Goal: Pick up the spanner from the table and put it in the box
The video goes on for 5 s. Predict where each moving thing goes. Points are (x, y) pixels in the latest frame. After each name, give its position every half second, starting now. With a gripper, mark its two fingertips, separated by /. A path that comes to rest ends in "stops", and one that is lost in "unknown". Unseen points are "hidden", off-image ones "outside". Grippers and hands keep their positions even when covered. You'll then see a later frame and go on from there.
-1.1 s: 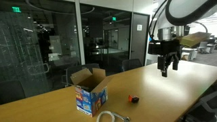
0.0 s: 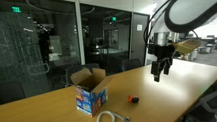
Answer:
silver metal spanner: (121, 117) (121, 117) (121, 117) (121, 117) (121, 117) (121, 117) (121, 117) (121, 117) (120, 117) (123, 117) (121, 98)
gripper: (165, 74)/(157, 81) (136, 84)/(130, 93) (125, 105)/(122, 117) outside (129, 115)/outside (124, 112)/(124, 121) (122, 115)/outside (122, 117)/outside (122, 119)/outside (124, 118)/outside (128, 102)/(128, 105)

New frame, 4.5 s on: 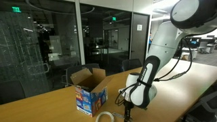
silver metal spanner: (123, 117) (121, 96) (114, 77) (98, 60) (91, 72) (85, 83) hidden hidden hidden hidden hidden
gripper: (125, 118)/(125, 121) (128, 100)/(128, 104) (116, 75)/(115, 78) (100, 61)/(99, 63) (88, 72)/(86, 75) (84, 73)/(82, 75) (86, 71)/(82, 75) (101, 64)/(96, 69) (125, 61)/(118, 66) (157, 77)/(146, 83) (189, 78)/(172, 81)

